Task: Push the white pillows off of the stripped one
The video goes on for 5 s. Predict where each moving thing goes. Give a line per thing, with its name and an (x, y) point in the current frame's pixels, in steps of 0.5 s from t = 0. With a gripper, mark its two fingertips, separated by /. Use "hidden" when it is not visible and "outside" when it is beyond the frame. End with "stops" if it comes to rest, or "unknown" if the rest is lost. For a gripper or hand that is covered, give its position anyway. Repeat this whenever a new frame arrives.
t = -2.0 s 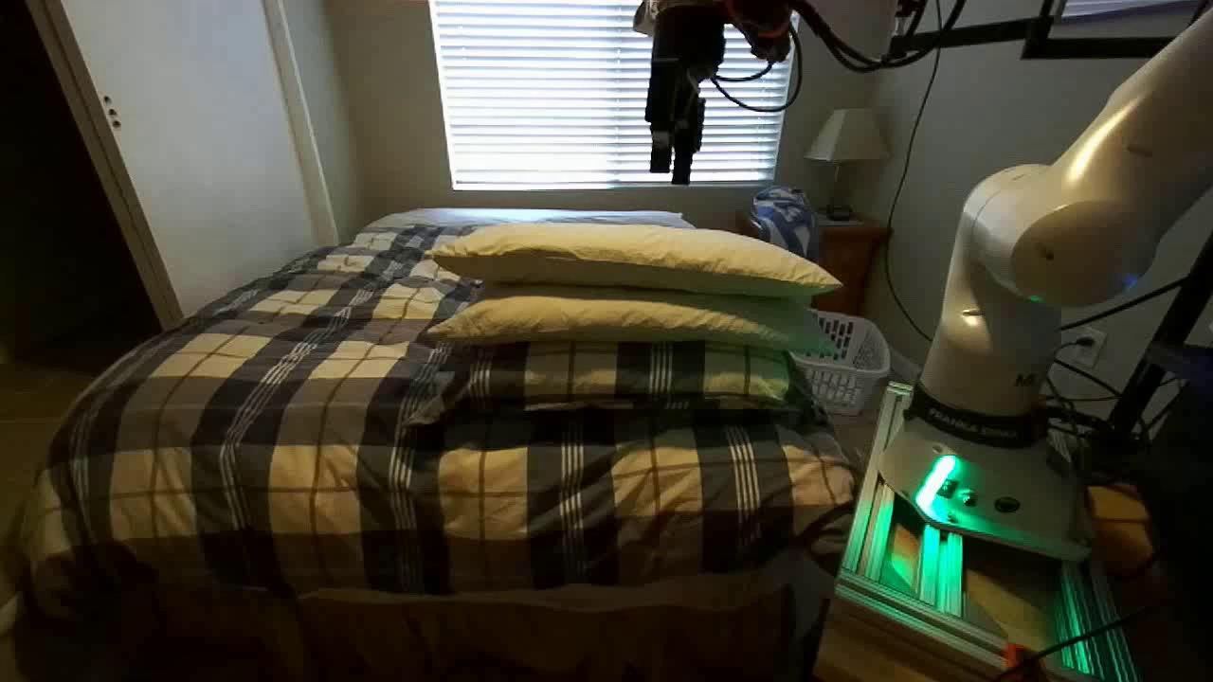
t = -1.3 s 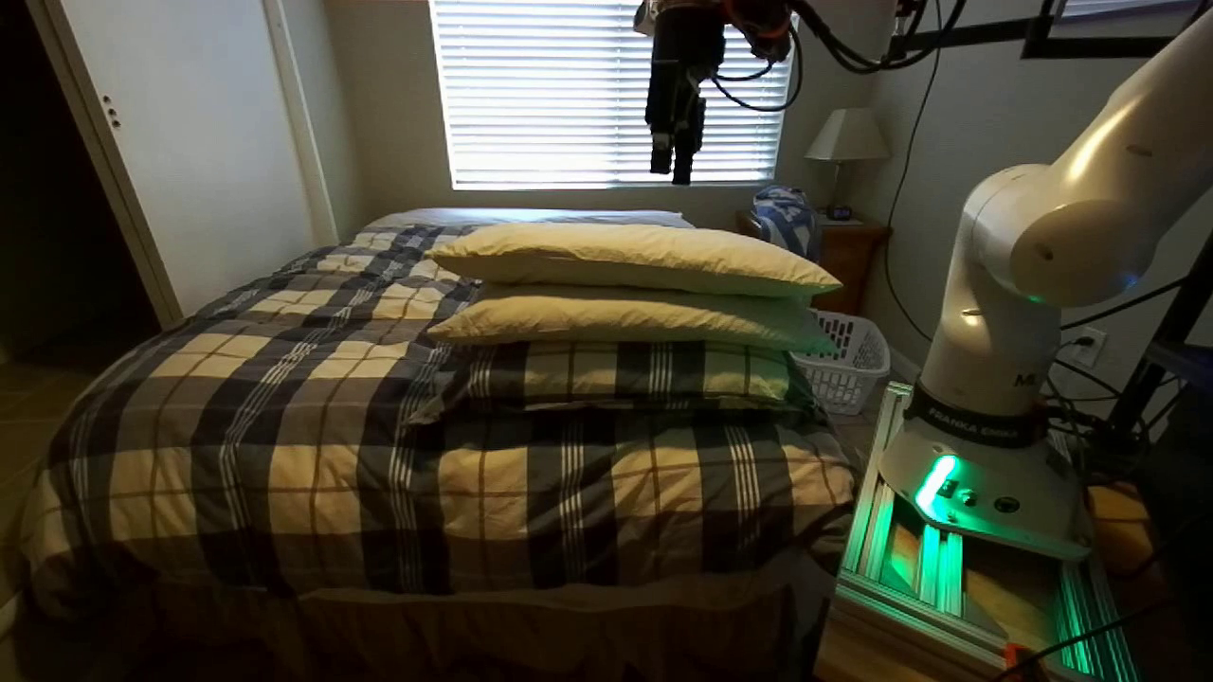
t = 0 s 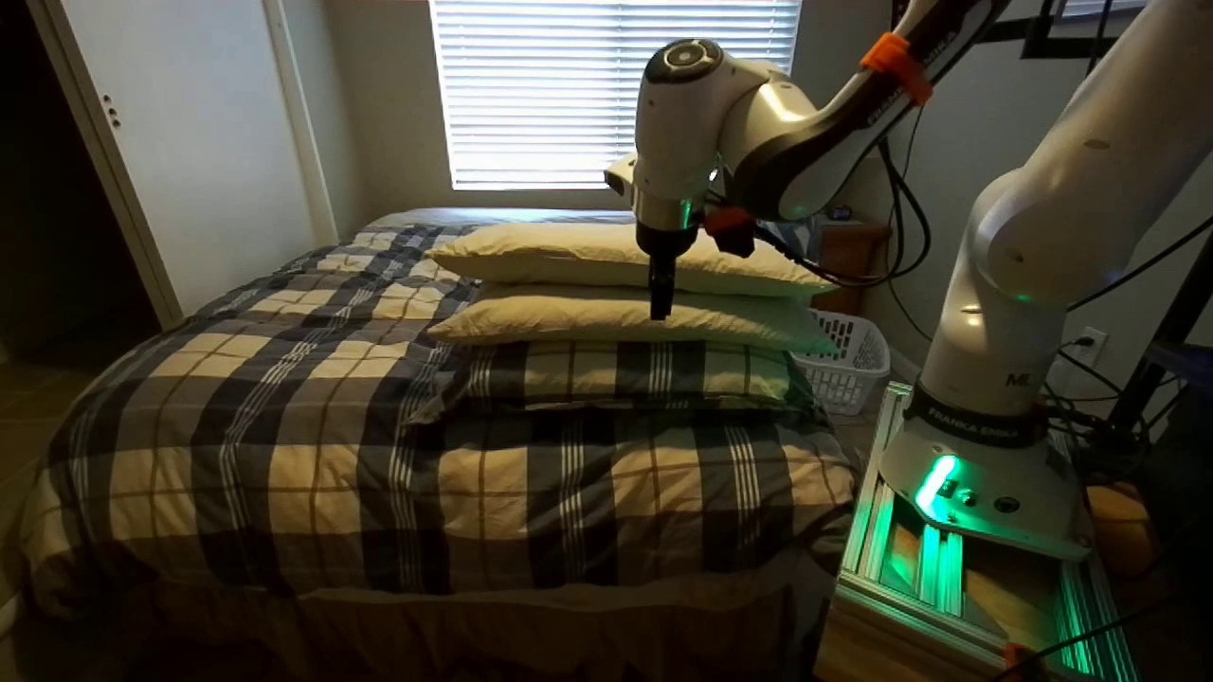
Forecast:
white pillow: (633, 258) (633, 258) (633, 258) (633, 257) (633, 256) (633, 247) (633, 238) (633, 231) (631, 228) (624, 225) hidden
white pillow: (631, 309) (631, 309) (631, 309) (631, 308) (631, 306) (632, 288) (634, 273) (636, 261) (636, 254) (631, 242) (625, 233)
gripper: (656, 271)/(655, 315) (659, 290)/(661, 337) (660, 304)/(663, 351) (660, 317)/(661, 341) (660, 320)/(660, 322) (659, 280)/(659, 283) (664, 215)/(663, 217) (664, 212)/(663, 215) (662, 210)/(660, 213) (651, 168)/(649, 170) (642, 146)/(640, 148)

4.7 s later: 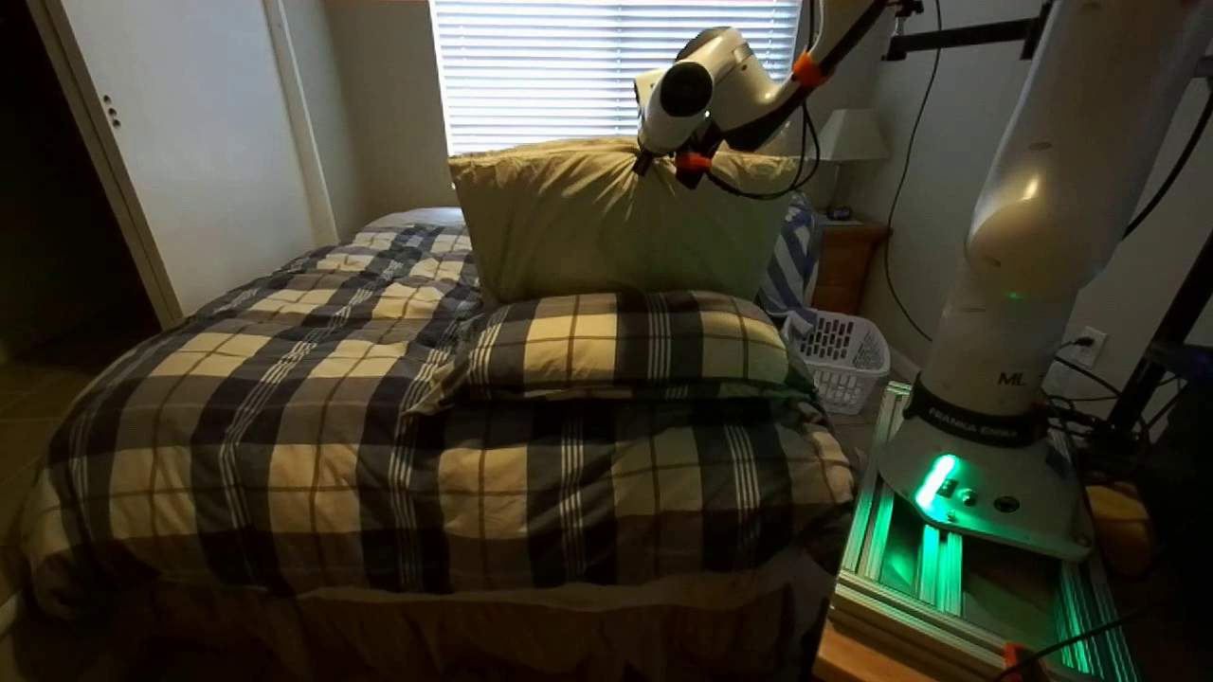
gripper: (645, 153)/(644, 156) (640, 146)/(638, 149) (640, 146)/(638, 149) (635, 138)/(633, 141) (627, 141)/(625, 143) (631, 135)/(629, 136) (625, 136)/(624, 138) (631, 118)/(629, 119) (640, 118)/(636, 120) (655, 104)/(636, 114) (659, 101)/(631, 123)

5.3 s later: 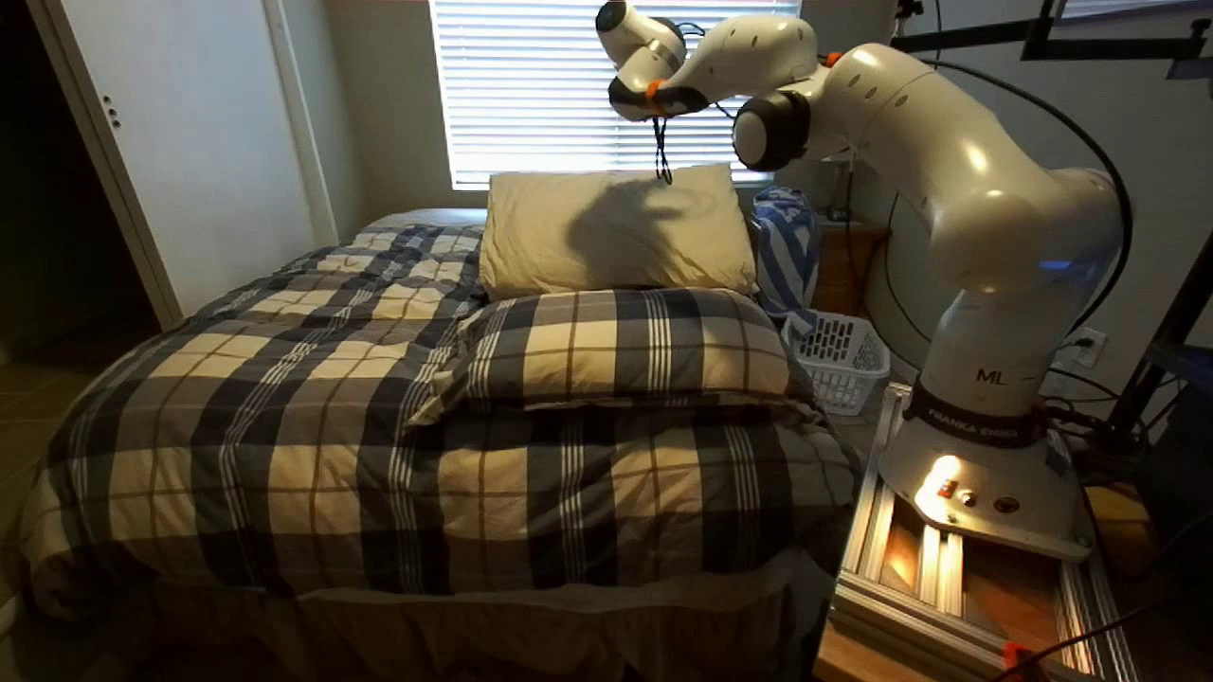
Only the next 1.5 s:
gripper: (671, 90)/(645, 116) (678, 89)/(650, 108) (668, 109)/(641, 126) (652, 124)/(625, 138)

